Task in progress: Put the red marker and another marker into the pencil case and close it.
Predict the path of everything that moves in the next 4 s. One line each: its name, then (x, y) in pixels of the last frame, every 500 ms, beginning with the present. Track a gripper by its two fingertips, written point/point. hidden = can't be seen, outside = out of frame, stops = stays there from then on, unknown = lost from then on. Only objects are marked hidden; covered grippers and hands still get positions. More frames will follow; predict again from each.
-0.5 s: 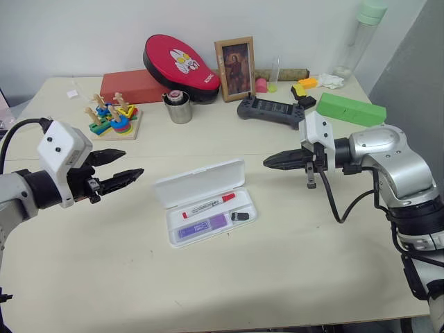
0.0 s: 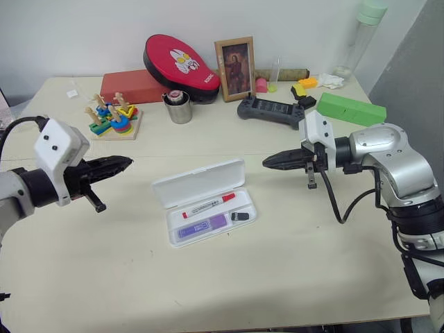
white plastic pencil case: (206, 203) (206, 204) (206, 205) (207, 207) (211, 215) stops
left gripper: (132, 162)/(131, 160) (152, 168)/(150, 166) (172, 174)/(170, 172) (189, 182)/(187, 180) (203, 208)/(201, 206) (212, 215)/(210, 212) (207, 210)/(205, 208) (155, 206)/(153, 204) (121, 202)/(119, 200)
right gripper: (263, 164)/(263, 162) (264, 166)/(264, 163) (264, 167)/(264, 164) (264, 168)/(264, 166) (267, 172)/(267, 170) (273, 188)/(273, 185) (278, 196)/(278, 192) (295, 183)/(296, 180) (306, 176)/(307, 174)

